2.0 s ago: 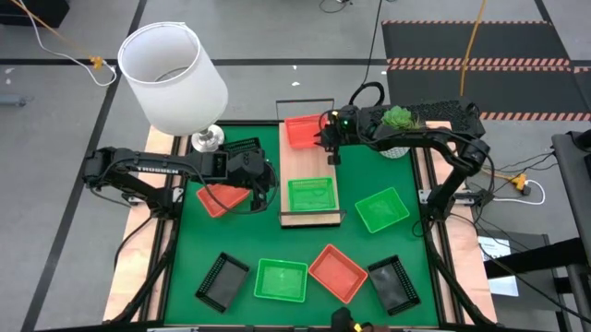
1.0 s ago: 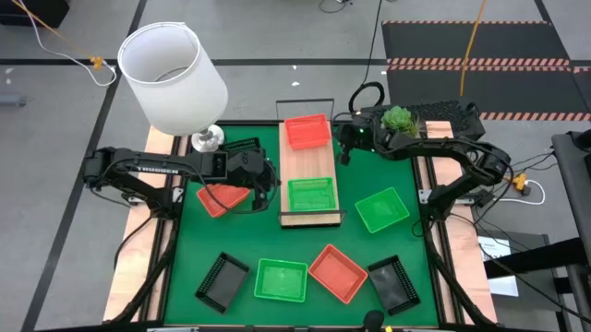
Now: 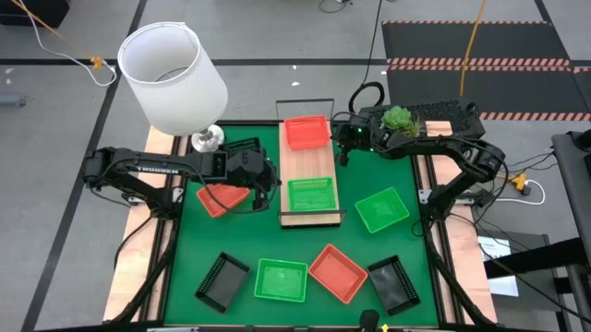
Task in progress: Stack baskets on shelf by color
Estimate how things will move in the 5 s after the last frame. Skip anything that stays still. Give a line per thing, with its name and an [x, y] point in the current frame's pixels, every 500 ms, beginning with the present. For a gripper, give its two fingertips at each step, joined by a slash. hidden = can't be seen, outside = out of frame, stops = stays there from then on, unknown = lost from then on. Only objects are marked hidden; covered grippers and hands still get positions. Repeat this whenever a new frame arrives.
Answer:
robot's left gripper: [281, 183]/[281, 184] [281, 183]/[281, 184] [281, 183]/[281, 184] [280, 184]/[280, 185] [284, 193]/[284, 195] [285, 194]/[285, 195] [285, 194]/[285, 195] [286, 193]/[286, 195] [285, 194]/[285, 195] [274, 200]/[274, 202] [283, 203]/[283, 204]
robot's right gripper: [330, 137]/[330, 137] [328, 139]/[328, 139] [334, 145]/[334, 145] [343, 180]/[343, 180] [341, 202]/[341, 202] [336, 203]/[336, 203] [336, 205]/[336, 205] [330, 210]/[330, 210] [330, 210]/[330, 210] [333, 200]/[333, 200] [336, 193]/[336, 193]

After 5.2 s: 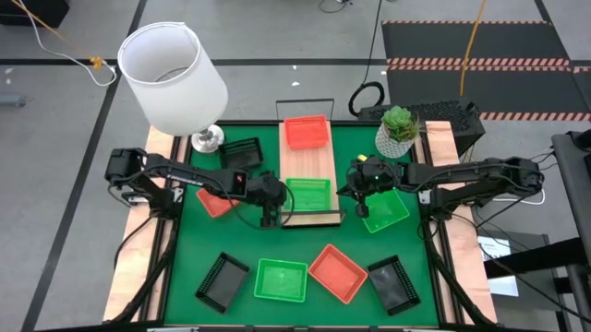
robot's left gripper: [284, 203]/[284, 204] [288, 204]/[288, 205] [282, 200]/[282, 201] [279, 172]/[279, 173] [282, 153]/[283, 154] [282, 148]/[283, 149] [282, 151]/[283, 152] [279, 155]/[279, 157] [270, 167]/[271, 169] [260, 165]/[261, 168] [251, 161]/[254, 172]
robot's right gripper: [336, 193]/[336, 193] [336, 193]/[336, 193] [337, 194]/[337, 194] [337, 174]/[337, 174] [335, 141]/[335, 141] [333, 136]/[333, 136] [329, 138]/[329, 138] [340, 151]/[340, 151] [360, 179]/[360, 179] [362, 191]/[362, 191] [365, 192]/[365, 192]

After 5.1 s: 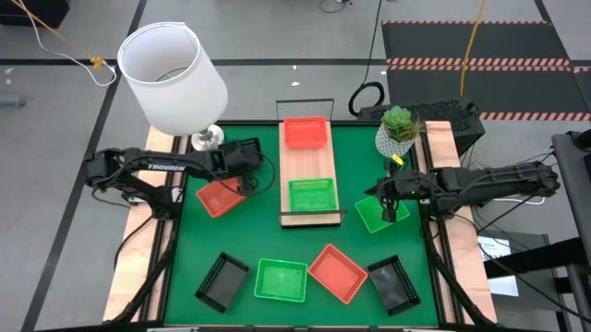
black plastic basket: [241, 154] [242, 153] [245, 148] [260, 146] [279, 151] [282, 152] [285, 153] stops
robot's left gripper: [250, 161]/[252, 170] [248, 165]/[249, 169] [252, 160]/[252, 161] [269, 160]/[269, 161] [287, 168]/[287, 168] stops
robot's right gripper: [365, 192]/[365, 192] [363, 192]/[363, 192] [355, 170]/[355, 170] [333, 157]/[335, 153] [296, 149]/[299, 140] [301, 138]/[303, 133] [303, 138]/[304, 135] [306, 139]/[307, 135] [306, 139]/[307, 136] [308, 139]/[311, 132] [306, 142]/[308, 138]

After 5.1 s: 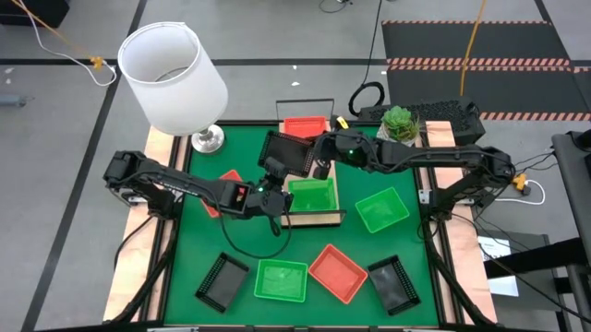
black plastic basket: [287, 154] [290, 154] [293, 154] [297, 153] [303, 153] [309, 152] [311, 153] [311, 155] [310, 157] [311, 161] [311, 163]
robot's left gripper: [289, 169]/[289, 170] [292, 169]/[292, 169] [295, 170]/[294, 171] [296, 168]/[296, 172] [287, 166]/[289, 179] [266, 159]/[272, 173] [259, 152]/[266, 167] stops
robot's right gripper: [306, 142]/[308, 137] [305, 144]/[309, 133] [310, 141]/[312, 134] [312, 139]/[312, 138] [325, 136]/[325, 136] [326, 135]/[326, 135] [320, 138]/[320, 138] [319, 142]/[319, 141] [318, 144]/[318, 143] [319, 146]/[319, 146] [318, 149]/[318, 148]

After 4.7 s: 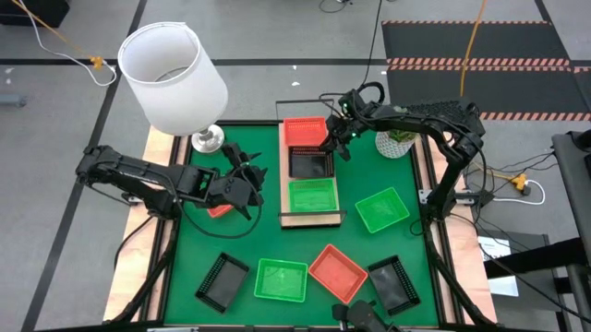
robot's left gripper: [261, 153]/[268, 167] [261, 153]/[268, 167] [261, 153]/[268, 167] [262, 154]/[268, 169] [265, 154]/[271, 168] [269, 153]/[275, 168] [269, 152]/[274, 167] [274, 139]/[277, 147] [280, 132]/[280, 133] [280, 130]/[280, 130] [283, 129]/[283, 129]
robot's right gripper: [319, 148]/[319, 148] [318, 148]/[317, 147] [318, 148]/[318, 144] [324, 150]/[324, 145] [338, 156]/[339, 152] [332, 153]/[333, 153] [330, 152]/[330, 152] [337, 143]/[337, 143] [348, 140]/[348, 140] stops

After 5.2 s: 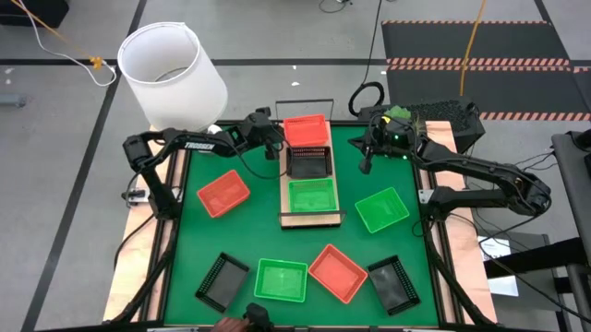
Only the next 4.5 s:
robot's left gripper: [283, 129]/[283, 129] [281, 123]/[281, 123] [272, 132]/[272, 132] [265, 138]/[265, 139] [272, 135]/[272, 135] [282, 137]/[282, 137] [284, 140]/[284, 141] [283, 133]/[283, 133] stops
robot's right gripper: [348, 140]/[348, 140] [343, 138]/[343, 138] [333, 134]/[333, 134] [328, 137]/[328, 137] [329, 135]/[329, 135] [333, 138]/[333, 138] stops

